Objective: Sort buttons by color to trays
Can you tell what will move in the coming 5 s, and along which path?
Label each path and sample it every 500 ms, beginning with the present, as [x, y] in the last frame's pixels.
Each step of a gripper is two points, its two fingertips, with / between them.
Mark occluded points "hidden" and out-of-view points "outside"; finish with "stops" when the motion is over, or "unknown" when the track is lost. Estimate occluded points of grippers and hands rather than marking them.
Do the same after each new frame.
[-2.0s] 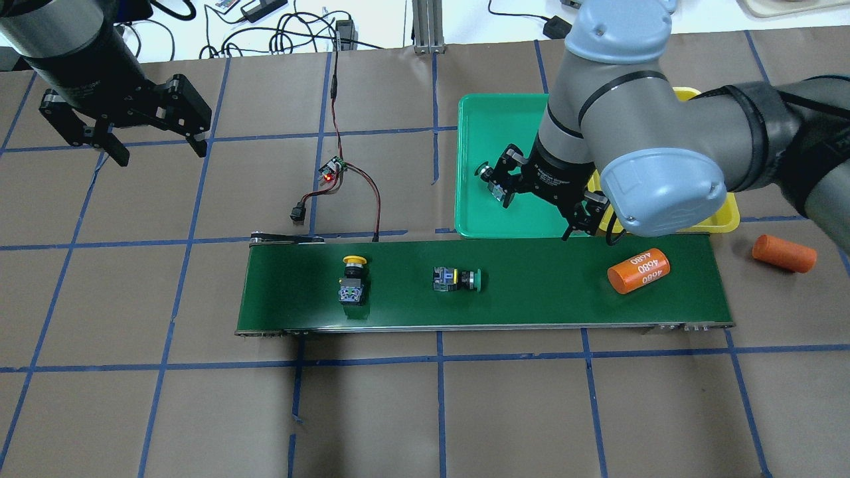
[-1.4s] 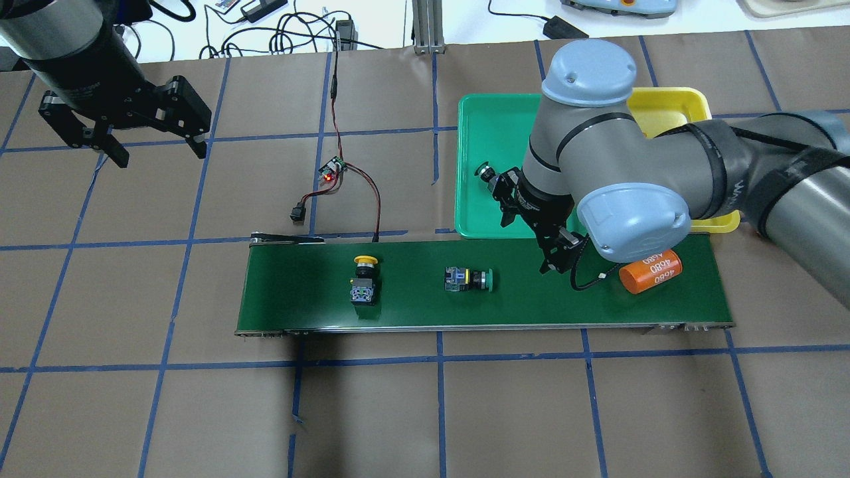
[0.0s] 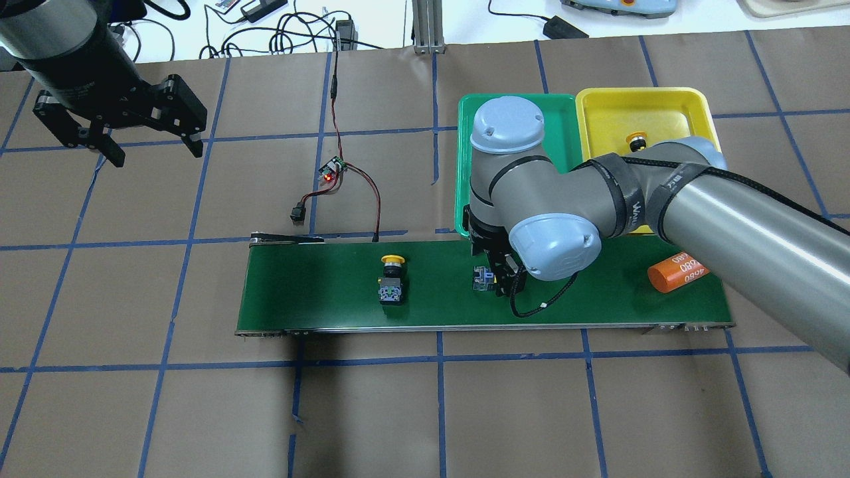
green push button: [497, 279] [501, 263] [509, 238] [524, 192] [525, 161] [527, 173] hidden hidden hidden [556, 167] [556, 167]
yellow push button: [392, 280] [401, 279] [410, 279] [420, 279] [429, 279] [438, 278] [448, 278] [457, 278] [466, 278] [474, 278] [484, 275]
orange cylinder with white print: [679, 271] [689, 270] [699, 269] [709, 268] [720, 266] [751, 271] [776, 275] hidden hidden hidden hidden
robot's right gripper: [478, 252]/[503, 293] [484, 269]/[495, 285] [491, 239]/[505, 251] [513, 195]/[532, 200] [506, 156]/[524, 158] [506, 152]/[534, 151] [502, 170]/[553, 167] [496, 214]/[552, 221] [474, 248]/[530, 256] [464, 260]/[519, 269] [464, 271]/[516, 279]

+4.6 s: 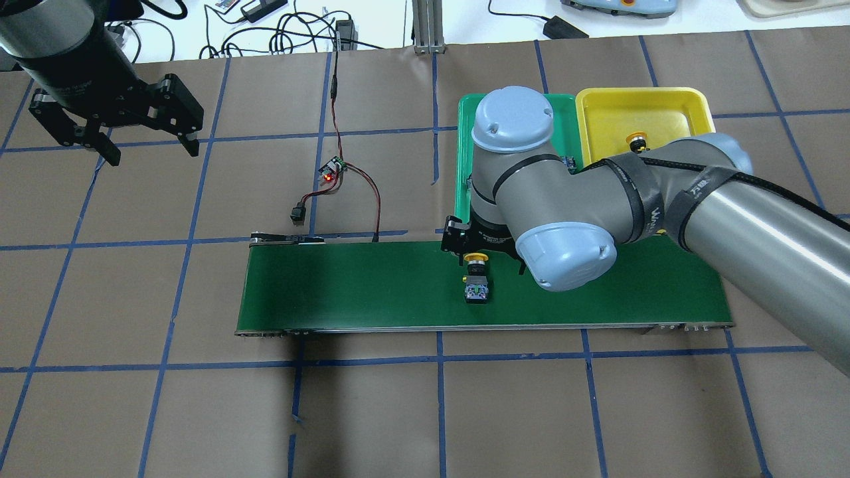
yellow push button: [475, 278] [485, 274] [494, 271] [528, 245] [594, 188] [641, 169] [652, 175] [655, 181] [655, 181] [655, 181] hidden
robot's right gripper: [464, 261]/[519, 270] [464, 272]/[516, 280] [475, 279]/[510, 284] [500, 249]/[524, 253] [570, 181]/[594, 186] [626, 167]/[650, 171] [639, 171]/[662, 175] [639, 159]/[684, 168] [644, 154]/[699, 164] [601, 182]/[669, 185] [561, 213]/[632, 213]

